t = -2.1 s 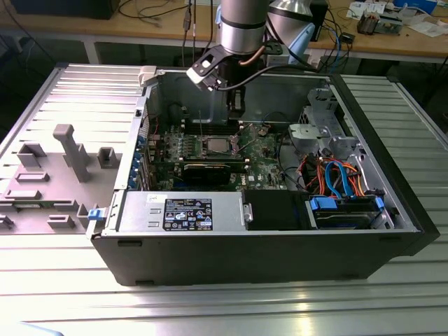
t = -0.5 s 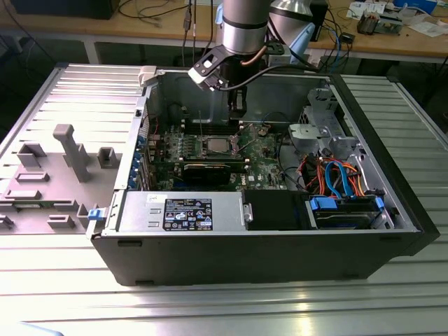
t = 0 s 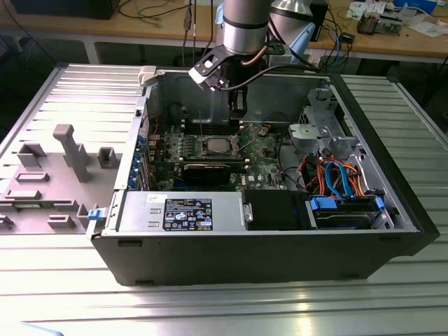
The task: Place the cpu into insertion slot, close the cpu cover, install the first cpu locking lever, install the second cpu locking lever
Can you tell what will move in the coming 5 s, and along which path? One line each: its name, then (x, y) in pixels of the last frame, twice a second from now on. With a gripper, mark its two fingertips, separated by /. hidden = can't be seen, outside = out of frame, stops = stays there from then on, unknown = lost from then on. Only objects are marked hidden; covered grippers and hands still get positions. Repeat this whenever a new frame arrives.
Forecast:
gripper: (233, 125)/(233, 125) (235, 125)/(235, 125) (238, 125)/(238, 125) (243, 126)/(243, 125) (246, 126)/(246, 125) (248, 126)/(248, 125) (250, 125)/(250, 125) (250, 125)/(250, 125) (250, 126)/(250, 125) (252, 126)/(252, 125) (255, 126)/(255, 125)

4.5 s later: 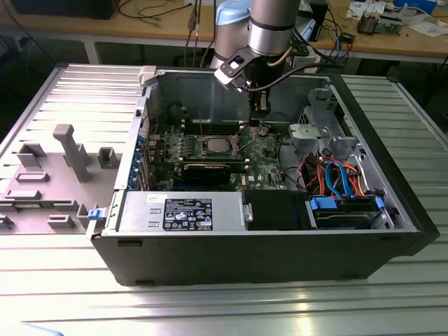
gripper: (252, 126)/(252, 125) (255, 126)/(255, 125) (256, 126)/(256, 126) (259, 126)/(259, 126) (261, 127)/(261, 127) stops

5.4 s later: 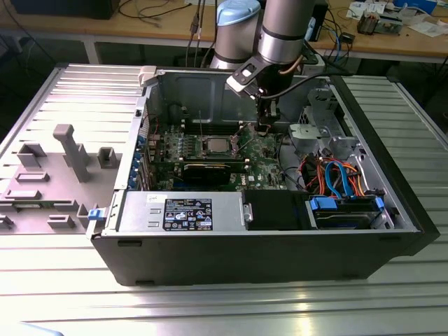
gripper: (260, 130)/(260, 130) (258, 130)/(258, 130) (258, 130)/(258, 130) (256, 130)/(256, 130) (254, 130)/(254, 130) (251, 130)/(251, 130) (250, 130)/(250, 130) stops

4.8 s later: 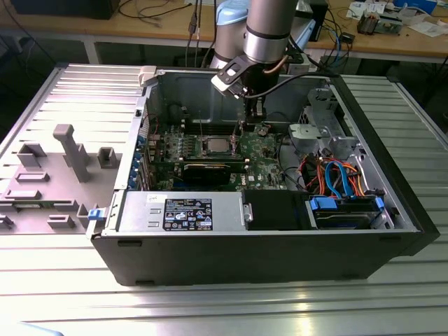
metal CPU socket cover: (237, 136) (236, 136) (234, 137) (230, 139) (226, 141) (222, 143) (218, 145) stops
gripper: (248, 130)/(248, 130) (247, 130)/(247, 130) (247, 130)/(247, 130) (245, 130)/(245, 130) (244, 130)/(244, 130) (242, 130)/(242, 130) (241, 130)/(241, 130) (237, 130)/(237, 130) (231, 131)/(231, 131) (227, 133)/(227, 133) (219, 135)/(219, 135)

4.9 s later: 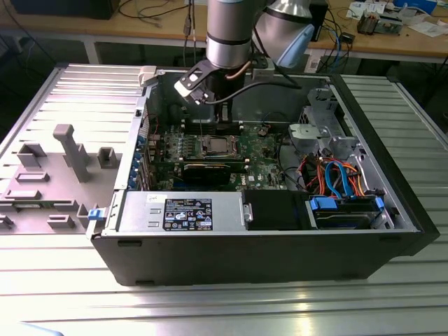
gripper: (220, 135)/(220, 134) (214, 137)/(214, 137) (212, 139)/(212, 139) (212, 140)/(212, 139) (209, 141)/(209, 141) (208, 144)/(208, 144) (207, 145)/(207, 145) (207, 146)/(207, 146) (207, 145)/(207, 145) (214, 145)/(214, 145) (220, 145)/(220, 145)

